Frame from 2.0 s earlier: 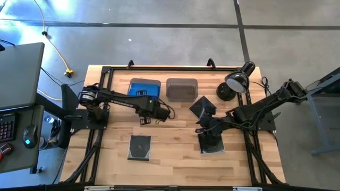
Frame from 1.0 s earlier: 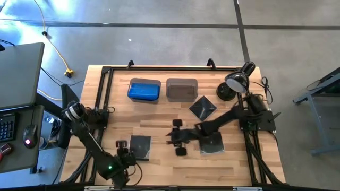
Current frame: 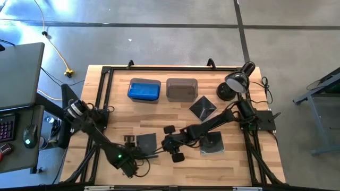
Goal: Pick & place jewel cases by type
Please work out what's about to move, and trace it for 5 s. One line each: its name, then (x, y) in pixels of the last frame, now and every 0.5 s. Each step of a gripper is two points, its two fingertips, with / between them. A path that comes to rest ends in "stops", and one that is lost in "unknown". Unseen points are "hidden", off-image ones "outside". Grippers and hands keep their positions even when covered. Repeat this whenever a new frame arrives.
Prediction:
dark square jewel case with clear edges: (147, 146) (164, 141) (167, 141) (169, 142) (170, 141) (171, 141) (172, 142) (173, 143) (174, 143) (176, 142) (178, 142)
robot's left gripper: (137, 146)/(137, 151) (149, 142)/(148, 147) (153, 138)/(151, 142) (158, 142)/(156, 146) (163, 142)/(160, 144) (166, 140)/(163, 143) (167, 142)/(164, 144) (169, 142)/(166, 145) (169, 140)/(167, 142) (173, 142)/(171, 145) (173, 142)/(171, 144)
robot's right gripper: (166, 150)/(165, 144) (177, 141)/(175, 133) (180, 140)/(178, 131) (184, 137)/(182, 129) (184, 140)/(182, 132) (184, 141)/(181, 135) (184, 142)/(181, 135) (184, 143)/(181, 135) stops

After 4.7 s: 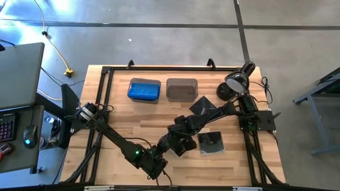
dark square jewel case with clear edges: (177, 142) (178, 143) (176, 145) (174, 149) (171, 152) (170, 147) (172, 129) (178, 100) (182, 92) stops
robot's left gripper: (173, 142)/(171, 144) (173, 143)/(171, 145) (173, 144)/(171, 146) (172, 147)/(171, 150) (169, 151)/(168, 153) (168, 151)/(168, 151) (171, 131)/(171, 131) (180, 101)/(180, 101) (181, 87)/(181, 87) (181, 90)/(181, 92) (183, 94)/(183, 100)
robot's right gripper: (184, 144)/(181, 137) (184, 146)/(180, 139) (183, 147)/(180, 140) (179, 152)/(176, 146) (178, 149)/(175, 142) (182, 136)/(180, 129) (191, 134)/(191, 125) (199, 136)/(199, 127) stops

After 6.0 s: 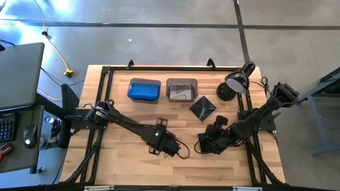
black square jewel case: (203, 108) (203, 108) (203, 109) (200, 113) (192, 132) (192, 132) (188, 132) (186, 132) (186, 132) (185, 131) (183, 130)
robot's left gripper: (162, 129)/(161, 135) (149, 122)/(149, 125) (147, 126)/(148, 128) (149, 126)/(149, 128) (149, 126)/(149, 129) (165, 130)/(165, 132) (170, 128)/(170, 131) (171, 128)/(171, 131) (171, 128)/(171, 130) (176, 137)/(176, 140) (172, 128)/(171, 131)
robot's right gripper: (207, 135)/(210, 128) (204, 116)/(208, 110) (197, 113)/(201, 107) (198, 118)/(200, 113) (193, 141)/(191, 134) (201, 134)/(202, 127) (197, 129)/(198, 123) (191, 132)/(191, 125) (199, 137)/(199, 130) (197, 131)/(198, 124) (193, 134)/(193, 127)

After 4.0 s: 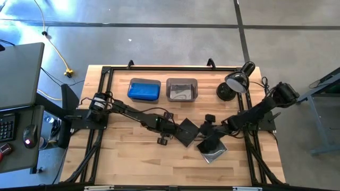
black square jewel case: (186, 132) (185, 131) (183, 130) (183, 130) (182, 130) stops
robot's left gripper: (171, 128)/(171, 130) (176, 137)/(176, 140) (172, 128)/(171, 131) (173, 124)/(174, 126) (173, 124)/(174, 126) (171, 124)/(174, 129) (168, 123)/(171, 128) (168, 121)/(172, 126) (169, 125)/(173, 130) (172, 126)/(175, 131) (172, 125)/(175, 130)
robot's right gripper: (199, 137)/(199, 130) (197, 131)/(198, 124) (193, 134)/(193, 127) (200, 132)/(201, 125) (196, 133)/(197, 127) (196, 135)/(198, 128) (195, 135)/(197, 129) (192, 135)/(194, 128) stops

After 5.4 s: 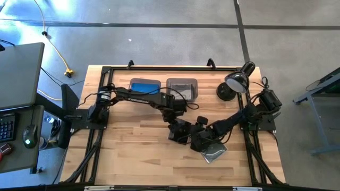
black square jewel case: (180, 132) (181, 129) (175, 126) (169, 122) (164, 123) (166, 136) (167, 136) stops
robot's left gripper: (172, 126)/(175, 132) (182, 121)/(184, 128) (178, 109)/(181, 115) (161, 112)/(164, 118) (157, 121)/(159, 125) (160, 139)/(160, 143) (149, 126)/(150, 131) (155, 129)/(155, 133) (157, 130)/(158, 138) (144, 130)/(145, 137) (131, 122)/(136, 128)
robot's right gripper: (190, 137)/(191, 130) (188, 135)/(190, 128) (184, 127)/(187, 121) (184, 127)/(187, 121) (182, 127)/(185, 121) (181, 135)/(183, 128) (183, 142)/(183, 135) stops

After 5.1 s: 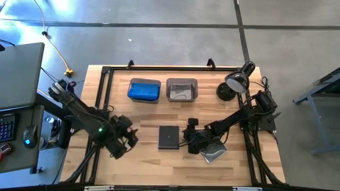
black square jewel case: (169, 137) (169, 137) (169, 137) (168, 139) (166, 140) (165, 142) (164, 142) (164, 143) (164, 142) (165, 139) (164, 134)
robot's left gripper: (133, 123)/(138, 128) (147, 132)/(151, 136) (156, 132)/(160, 133) (158, 135)/(163, 136) (160, 137)/(164, 138) (160, 137)/(164, 139) (160, 138)/(164, 140) (160, 136)/(162, 140) (160, 135)/(159, 141) (164, 133)/(163, 139) (160, 122)/(158, 129)
robot's right gripper: (182, 140)/(182, 133) (183, 140)/(183, 133) (183, 138)/(183, 131) (180, 137)/(179, 130) (178, 141)/(176, 134) (174, 140)/(173, 133) (172, 140)/(171, 133) (173, 141)/(172, 134) (173, 142)/(172, 134) (176, 142)/(175, 134) (179, 139)/(177, 132)

